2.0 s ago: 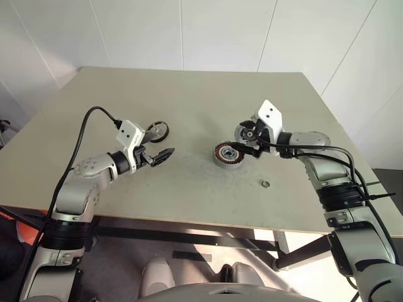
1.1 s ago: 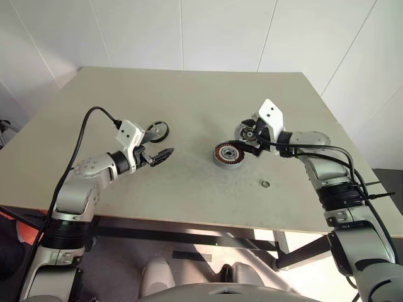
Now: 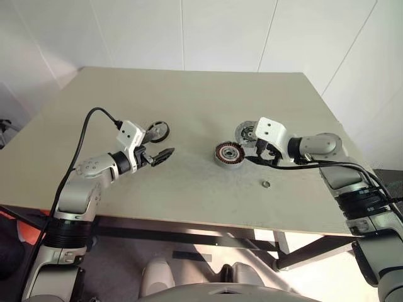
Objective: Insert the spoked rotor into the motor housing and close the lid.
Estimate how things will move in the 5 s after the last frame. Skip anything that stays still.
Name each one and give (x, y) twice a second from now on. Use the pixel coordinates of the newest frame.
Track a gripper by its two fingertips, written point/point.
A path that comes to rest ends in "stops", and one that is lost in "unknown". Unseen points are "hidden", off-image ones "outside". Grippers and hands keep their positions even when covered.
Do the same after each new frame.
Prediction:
small metal ring: (266, 184) (266, 184) (266, 184) (266, 184) (266, 184) (265, 179) (258, 172) (243, 159) (228, 146) (229, 152) (230, 152)
right gripper: (245, 157)/(253, 136) (254, 174)/(260, 151) (257, 194)/(261, 171) (260, 192)/(264, 172) (261, 187)/(264, 174) (262, 181)/(264, 175) (254, 174)/(256, 168) (240, 161)/(242, 155) (225, 148)/(228, 143) (225, 153)/(228, 148) (220, 159)/(227, 142)

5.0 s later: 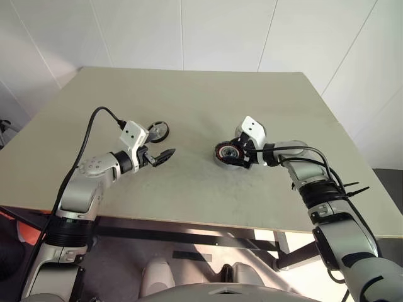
spoked rotor: (157, 131) (157, 131) (157, 131) (157, 131) (158, 131) (159, 131) (161, 131) (164, 130) (168, 126) (175, 124) (178, 126)
left gripper: (176, 149)/(173, 152) (176, 149)/(173, 152) (175, 149)/(173, 152) (161, 139)/(159, 143) (145, 128)/(144, 133) (154, 130)/(153, 136) (159, 131)/(158, 136) (161, 131)/(161, 135) (166, 129)/(167, 132) (175, 124)/(177, 127) (174, 126)/(176, 130)
right gripper: (220, 159)/(227, 142) (228, 148)/(230, 145) (225, 151)/(227, 148) (221, 145)/(223, 142) (218, 134)/(220, 132) (219, 131)/(221, 129) stops

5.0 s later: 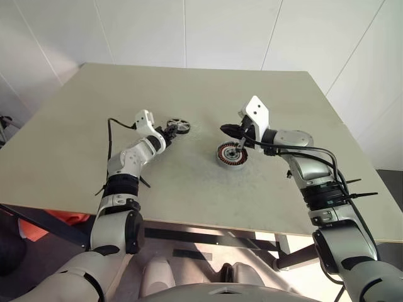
spoked rotor: (178, 126) (179, 126) (181, 126) (185, 122) (200, 121) (229, 147) (231, 148) (233, 152) stops
left gripper: (174, 126)/(176, 130) (174, 129)/(176, 131) (178, 128)/(179, 131) (180, 124)/(182, 126) (191, 125)/(192, 128) (219, 147)/(219, 150) (221, 148)/(221, 152) (224, 151)/(224, 155) (225, 151)/(225, 155) (221, 149)/(221, 154) (205, 147)/(205, 151)
right gripper: (220, 128)/(222, 126) (220, 128)/(222, 126) (220, 128)/(222, 126) (220, 128)/(222, 126) (224, 123)/(226, 121) (231, 97)/(233, 94) (227, 111)/(229, 108) (225, 117)/(226, 115) (224, 118)/(226, 115) (223, 121)/(225, 118) (222, 131)/(224, 129)

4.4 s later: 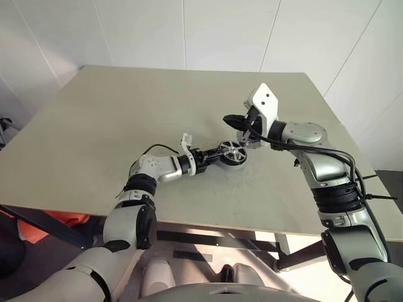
spoked rotor: (232, 153) (231, 153) (230, 154) (229, 154) (229, 154) (229, 154) (229, 154) (226, 152) (220, 150) (205, 151) (190, 152)
round motor housing: (232, 155) (231, 156) (230, 156) (229, 157) (229, 157) (229, 157) (229, 156) (226, 155) (219, 152) (204, 154) (190, 155)
grey round lid: (253, 134) (255, 136) (257, 139) (258, 140) (258, 140) (258, 140) (258, 140) (255, 139) (245, 143) (232, 146) (219, 149)
left gripper: (224, 149)/(224, 155) (208, 147)/(208, 152) (193, 145)/(192, 149) (182, 144)/(181, 147) (180, 145)/(179, 148) (177, 147)/(175, 150) (176, 147)/(174, 150) (175, 147)/(174, 150) (174, 148)/(173, 151) (169, 148)/(168, 151) (164, 148)/(163, 151)
right gripper: (223, 119)/(225, 116) (222, 129)/(224, 127) (222, 139)/(223, 137) (221, 139)/(224, 136) (237, 175)/(240, 152) (237, 174)/(240, 151) (235, 175)/(239, 152) (231, 169)/(236, 153) (221, 163)/(226, 152) (207, 163)/(213, 151) (194, 164)/(199, 150)

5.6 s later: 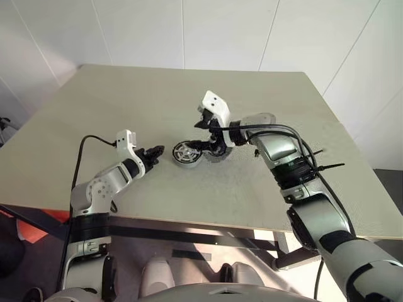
grey round lid: (218, 148) (218, 148) (217, 147) (209, 145) (191, 142) (185, 153) stops
left gripper: (164, 146)/(163, 150) (158, 141)/(156, 144) (165, 145)/(163, 148) (169, 146)/(168, 149) (173, 148)/(171, 152) (166, 147)/(165, 150) (159, 146)/(158, 149) (156, 149)/(154, 152) (160, 153)/(158, 155) stops
right gripper: (186, 145)/(194, 126) (240, 120)/(249, 115) (229, 142)/(233, 137) (216, 150)/(218, 147) (199, 145)/(201, 142) (185, 152)/(187, 149) (182, 152)/(186, 146) (178, 156)/(188, 143) stops

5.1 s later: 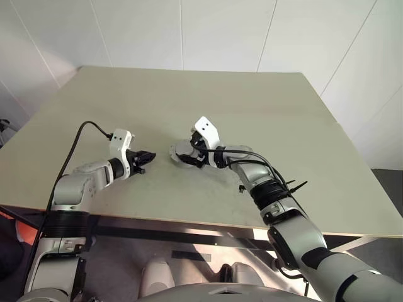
left gripper: (156, 154)/(154, 156) (155, 153)/(154, 155) (157, 153)/(155, 156) (158, 153)/(157, 156) (164, 146)/(163, 149) (174, 134)/(174, 137) (177, 140)/(177, 143) (179, 145)/(179, 149) (178, 147)/(178, 151) (182, 150)/(181, 154) (166, 141)/(165, 144)
right gripper: (176, 155)/(189, 142) (177, 155)/(190, 142) (177, 155)/(189, 141) (178, 156)/(190, 141) (179, 156)/(191, 141) (178, 156)/(190, 142) (179, 156)/(191, 142) (179, 157)/(192, 142) (185, 155)/(197, 139) (188, 149)/(203, 135) (183, 154)/(196, 136)

